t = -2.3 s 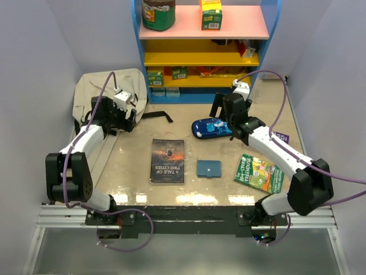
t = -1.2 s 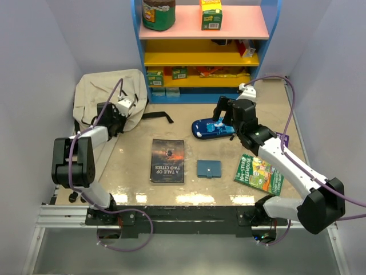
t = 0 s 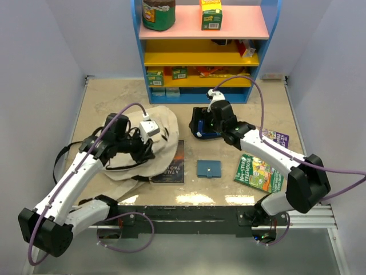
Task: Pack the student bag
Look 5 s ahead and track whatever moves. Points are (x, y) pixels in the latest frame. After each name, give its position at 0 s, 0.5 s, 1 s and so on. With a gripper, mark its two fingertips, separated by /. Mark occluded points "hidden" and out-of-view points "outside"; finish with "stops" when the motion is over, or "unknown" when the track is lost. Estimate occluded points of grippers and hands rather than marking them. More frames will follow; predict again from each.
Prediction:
robot's left gripper: (152, 151)/(155, 156) (150, 130)/(161, 146) (145, 124)/(158, 133) (152, 134)/(162, 140) (156, 135)/(163, 138) (160, 137)/(161, 137) (158, 126)/(159, 127) (155, 134)/(165, 137) (157, 134)/(165, 135) (164, 135)/(165, 135) (161, 131)/(161, 131)
robot's right gripper: (190, 125)/(208, 123) (174, 137)/(191, 132) (168, 150)/(184, 146) (169, 154)/(184, 150) (168, 155)/(182, 151) (169, 156)/(180, 154) (174, 156)/(177, 156) (175, 157)/(178, 157) stops

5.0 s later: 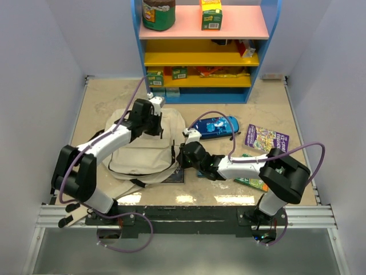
robot's left gripper: (161, 130)/(161, 130) (157, 133)/(159, 133) (160, 133)/(168, 136) (159, 134)/(166, 137) (164, 135)/(164, 135) (161, 133)/(161, 133) (159, 136)/(159, 136) (159, 137)/(159, 137) (150, 134)/(150, 134) (140, 131)/(141, 131) (156, 139)/(164, 141)
robot's right gripper: (177, 158)/(178, 158) (169, 142)/(177, 140) (172, 151)/(178, 150) (171, 154)/(174, 153) (171, 155)/(174, 154) (172, 145)/(175, 144) (162, 144)/(170, 142) (165, 142)/(166, 141) (171, 143)/(171, 143) stops

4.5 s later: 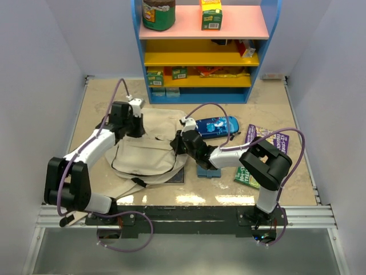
robot's left gripper: (143, 132)/(144, 132) (157, 139)/(164, 141) (158, 138)/(163, 139) (161, 136)/(166, 136) (163, 136)/(163, 136) (151, 131)/(151, 131) (125, 131)/(125, 131) (128, 130)/(136, 133) (145, 123)/(153, 129) (149, 134)/(154, 142) (150, 139)/(152, 148)
robot's right gripper: (172, 143)/(172, 143) (173, 143)/(173, 143) (173, 144)/(173, 144) (172, 144)/(172, 144) (172, 145)/(172, 145) (172, 145)/(172, 145) (172, 146)/(173, 146) (170, 147)/(171, 147) (163, 146)/(169, 140) (156, 147)/(163, 138) (157, 161)/(163, 152)

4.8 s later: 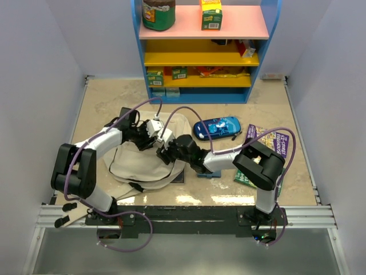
teal wallet: (209, 169) hidden hidden hidden (217, 175) (219, 176) stops
robot's left gripper: (149, 137)/(152, 147) (150, 145)/(150, 145) (149, 136)/(149, 136) (142, 128)/(142, 128) (138, 126)/(138, 126) stops
robot's right gripper: (157, 155)/(163, 146) (158, 161)/(163, 154) (159, 160)/(163, 155) (161, 154)/(170, 146) (190, 160)/(205, 160) (200, 164)/(215, 164) (208, 172)/(224, 173) (208, 174)/(220, 175) (209, 174)/(215, 174) (203, 163)/(203, 163) (209, 169)/(230, 171)

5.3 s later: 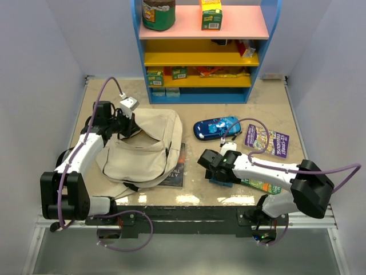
teal wallet: (222, 176) (221, 176) (203, 168) (199, 164) (199, 164) (199, 164) (199, 164) (198, 168) (198, 167) (197, 169) (180, 151)
robot's right gripper: (213, 175)/(233, 178) (207, 178)/(227, 181) (182, 157)/(200, 162) (190, 152)/(209, 151) (195, 161)/(213, 156) (193, 163)/(210, 158) (189, 163)/(206, 159) (186, 174)/(203, 169) (187, 169)/(205, 165) (192, 168)/(202, 166) (181, 155)/(191, 153)

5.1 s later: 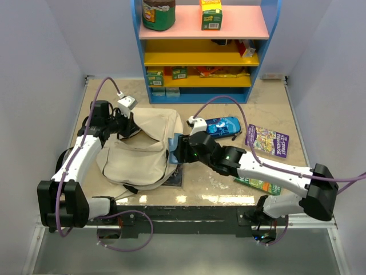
teal wallet: (177, 148) (148, 153) (146, 152) (147, 151) (147, 150) (147, 150) (147, 145) hidden hidden hidden hidden
robot's left gripper: (138, 128)/(139, 128) (139, 128)/(139, 128) (140, 130)/(140, 130) (140, 131)/(140, 131) (140, 131)/(140, 131) (140, 131)/(140, 131) (140, 132)/(140, 132) (139, 132)/(139, 132) (138, 133)/(142, 136) (104, 119)/(111, 122) (92, 131)/(100, 131)
robot's right gripper: (175, 153)/(186, 150) (147, 157)/(157, 152) (137, 157)/(151, 150) (139, 155)/(157, 147) (146, 149)/(157, 143) (151, 169)/(151, 169) (149, 155)/(149, 155) (149, 136)/(149, 136) (151, 142)/(160, 139) (139, 133)/(152, 129) (113, 139)/(123, 131)

